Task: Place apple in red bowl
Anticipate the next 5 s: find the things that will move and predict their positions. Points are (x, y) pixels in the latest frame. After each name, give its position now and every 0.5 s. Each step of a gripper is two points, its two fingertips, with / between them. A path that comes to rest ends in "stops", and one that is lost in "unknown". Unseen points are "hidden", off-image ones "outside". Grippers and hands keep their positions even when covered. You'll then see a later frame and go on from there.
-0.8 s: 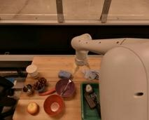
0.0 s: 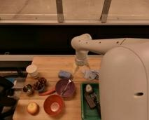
robot's right gripper: (75, 74)/(89, 69) (75, 74)/(89, 69) (75, 74)/(89, 69) (72, 74)/(86, 69) (53, 77)/(68, 68) (47, 79)/(62, 69) (45, 80)/(60, 70) (33, 94)/(49, 81) (28, 101)/(43, 86) (26, 105)/(41, 90) (26, 112)/(41, 98)

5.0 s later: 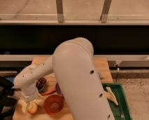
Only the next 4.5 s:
yellow-red apple: (33, 108) (33, 108) (33, 108) (33, 108) (35, 101) (42, 99) (51, 102) (54, 103) (54, 100) (54, 104)
robot's right gripper: (26, 112)/(41, 98) (26, 115)/(41, 101) (26, 114)/(39, 104) (31, 110)/(35, 107) (35, 102)/(36, 101) (41, 97)/(42, 96) (52, 102)/(53, 101) (50, 105)/(60, 100) (46, 103)/(63, 95) (46, 100)/(62, 92)

